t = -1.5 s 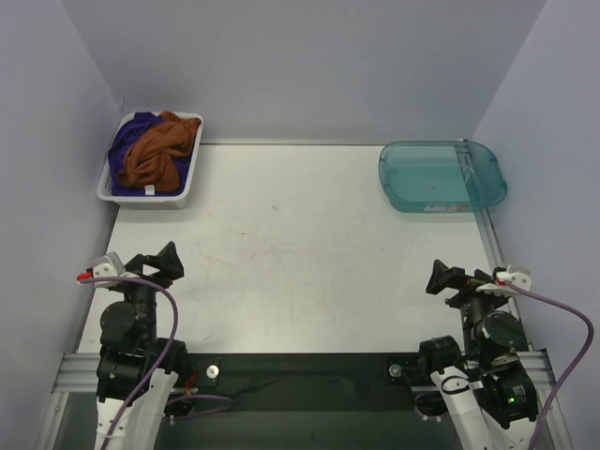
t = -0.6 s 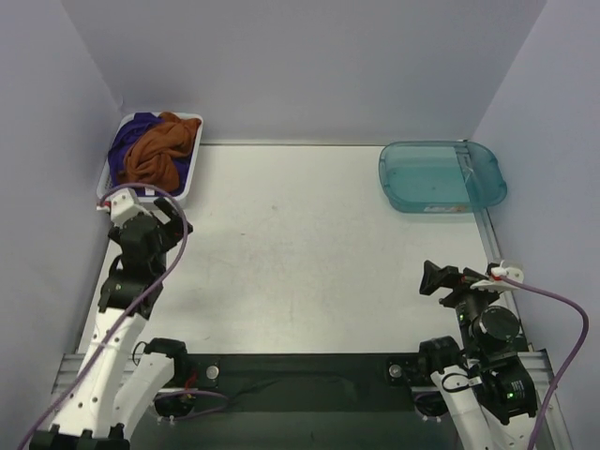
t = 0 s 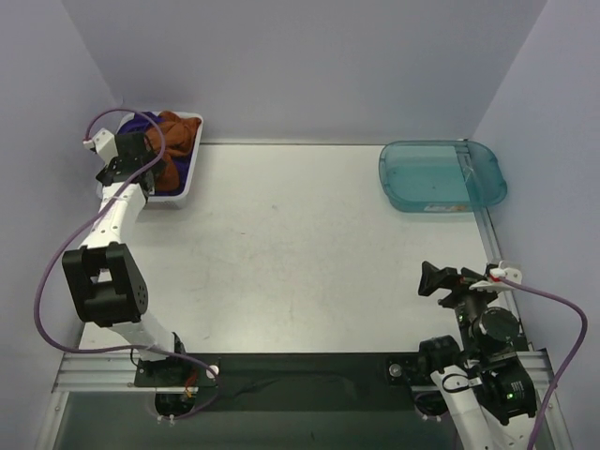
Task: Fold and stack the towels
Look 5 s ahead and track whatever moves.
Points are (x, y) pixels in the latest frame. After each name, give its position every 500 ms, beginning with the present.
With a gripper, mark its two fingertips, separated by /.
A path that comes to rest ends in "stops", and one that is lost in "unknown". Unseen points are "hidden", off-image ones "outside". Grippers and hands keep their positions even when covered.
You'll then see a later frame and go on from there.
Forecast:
brown towel: (157, 152) (158, 151) (159, 150) (205, 118) (267, 225) (263, 262) (255, 277) (259, 278) (283, 285) stops
robot's left gripper: (131, 190)/(152, 166) (145, 172)/(149, 167) (146, 152)/(146, 152) (203, 65)/(203, 65) (251, 180)/(251, 180) (200, 279)/(227, 271) (223, 275)/(250, 270) (255, 307)/(272, 306) (258, 318)/(272, 316) (258, 297)/(278, 295) (254, 292)/(276, 292)
robot's right gripper: (422, 255)/(458, 259) (416, 255)/(452, 257) (415, 256)/(451, 257) (415, 256)/(451, 257) (412, 249)/(448, 247) (355, 268)/(383, 261) (303, 248)/(326, 242) (298, 249)/(306, 248) (349, 269)/(352, 270) (334, 220)/(343, 220) (333, 226)/(337, 226)

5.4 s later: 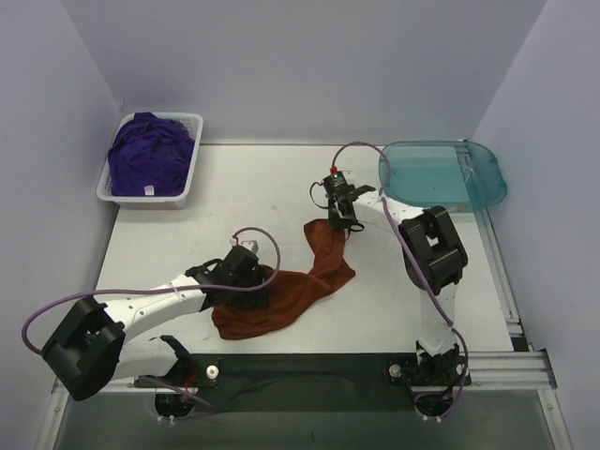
brown towel: (285, 288) (285, 282) (284, 283) (286, 279) (288, 276) (290, 272) (290, 277) (290, 282) stops
robot's left gripper: (247, 301)/(268, 300) (242, 296)/(253, 295) (235, 298)/(255, 295) (226, 269)/(251, 267) (219, 272)/(245, 270) (225, 282)/(251, 278) (245, 267)/(265, 264) (258, 327)/(275, 323) (236, 264)/(258, 255) (240, 242)/(257, 238) (244, 236)/(257, 233)
robot's right gripper: (336, 226)/(336, 226) (332, 195)/(332, 195) (372, 247)/(372, 247) (347, 159)/(347, 159) (287, 195)/(287, 195) (280, 209)/(301, 203) (328, 281)/(341, 278) (360, 277)/(371, 279) (349, 220)/(357, 219) (336, 209)/(342, 209) (326, 210)/(333, 210)

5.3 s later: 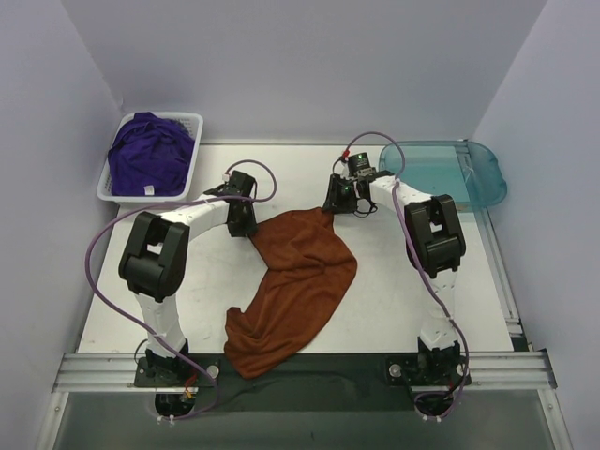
brown towel: (291, 286) (291, 286) (289, 273) (288, 224) (290, 185) (293, 179) (296, 191) (296, 203) (295, 215) (296, 225) (295, 228)
robot's left gripper: (244, 236)/(254, 233) (248, 234)/(249, 234) (245, 217)/(245, 217) (233, 129)/(233, 129) (211, 100)/(211, 100) (172, 111)/(172, 111) (194, 73)/(194, 73) (230, 155)/(230, 155) (227, 126)/(243, 125) (212, 182)/(241, 176) (241, 284)/(267, 284)
robot's right gripper: (323, 210)/(330, 211) (326, 212)/(326, 212) (329, 200)/(329, 200) (346, 122)/(346, 122) (383, 93)/(383, 93) (417, 102)/(417, 102) (431, 56)/(431, 56) (343, 135)/(343, 135) (336, 131)/(347, 130) (351, 178)/(368, 179) (352, 270)/(361, 272)

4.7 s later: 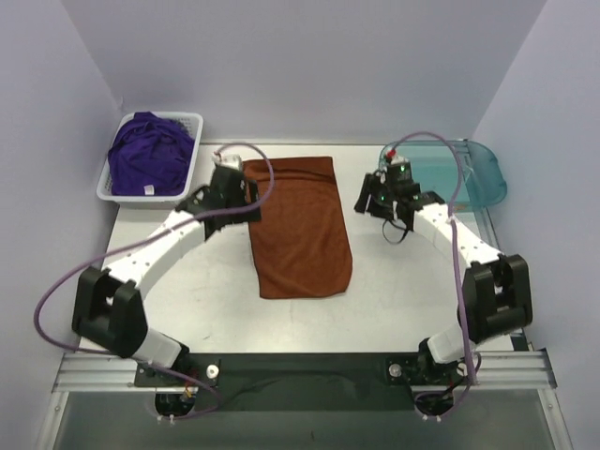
brown towel: (296, 229) (295, 228) (293, 228) (292, 228) (292, 228) (292, 228) (292, 228) (293, 232) (297, 245) (302, 257) (302, 258)
robot's left gripper: (228, 216)/(257, 213) (246, 288)/(269, 289) (258, 288)/(258, 288) (259, 292)/(259, 292) (259, 292)/(259, 292) (258, 293)/(258, 293) (258, 294)/(258, 294) (258, 296)/(258, 296) (255, 308)/(255, 308) (241, 322)/(263, 323) (233, 230)/(258, 217)
robot's right gripper: (355, 208)/(371, 210) (346, 274)/(355, 276) (344, 277)/(344, 277) (305, 268)/(316, 264) (316, 254)/(329, 256) (300, 254)/(312, 258) (306, 258)/(306, 258) (338, 265)/(338, 265) (360, 306)/(360, 306) (356, 309)/(371, 310) (348, 209)/(374, 223)

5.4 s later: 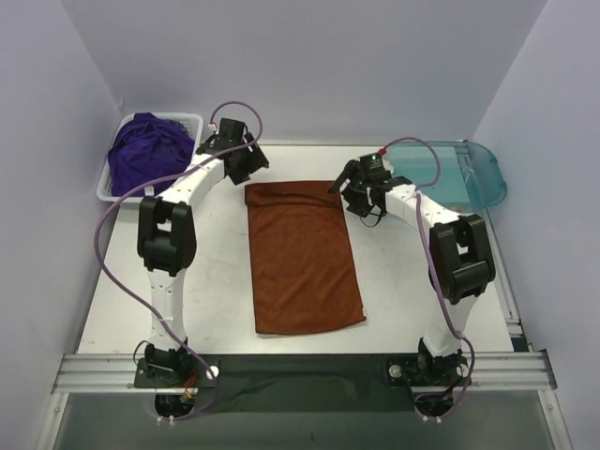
robot's left gripper: (249, 176)/(268, 163) (249, 179)/(268, 169) (253, 193)/(274, 185) (254, 200)/(276, 194) (247, 216)/(269, 208) (253, 214)/(267, 206) (257, 219)/(267, 213) (255, 219)/(265, 213) (253, 221)/(262, 216) (255, 220)/(259, 219) (256, 220)/(257, 219)
robot's right gripper: (330, 192)/(347, 205) (327, 191)/(343, 203) (327, 197)/(343, 209) (327, 204)/(343, 216) (329, 205)/(343, 216) stops

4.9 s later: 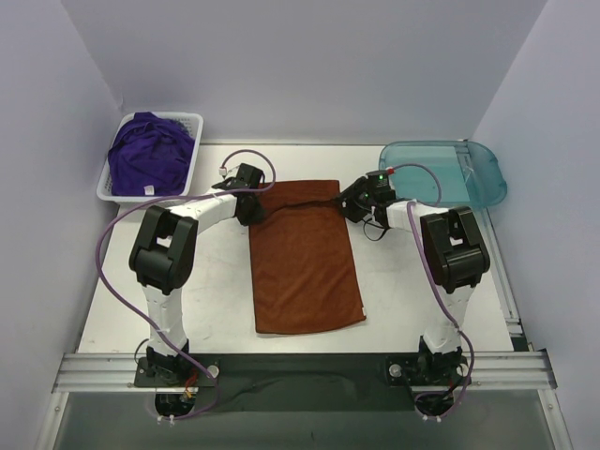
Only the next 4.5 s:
brown towel: (302, 258) (302, 258) (302, 258) (302, 258) (302, 258) (302, 258) (302, 258) (303, 261) (303, 268) (301, 277)
robot's left gripper: (256, 220)/(258, 219) (256, 219)/(257, 219) (256, 218)/(257, 218) (256, 220)/(257, 220) (255, 221)/(256, 221) (254, 221)/(255, 221) (249, 217)/(250, 216) (243, 193)/(244, 192) (251, 248)/(252, 247) (246, 303)/(247, 302)
robot's right gripper: (333, 202)/(339, 209) (331, 205)/(337, 214) (337, 206)/(343, 217) (336, 204)/(340, 214) (336, 204)/(340, 213) (338, 207)/(339, 210) (338, 203)/(338, 203) (345, 182)/(345, 182) (361, 221)/(361, 221) (356, 291)/(356, 291)

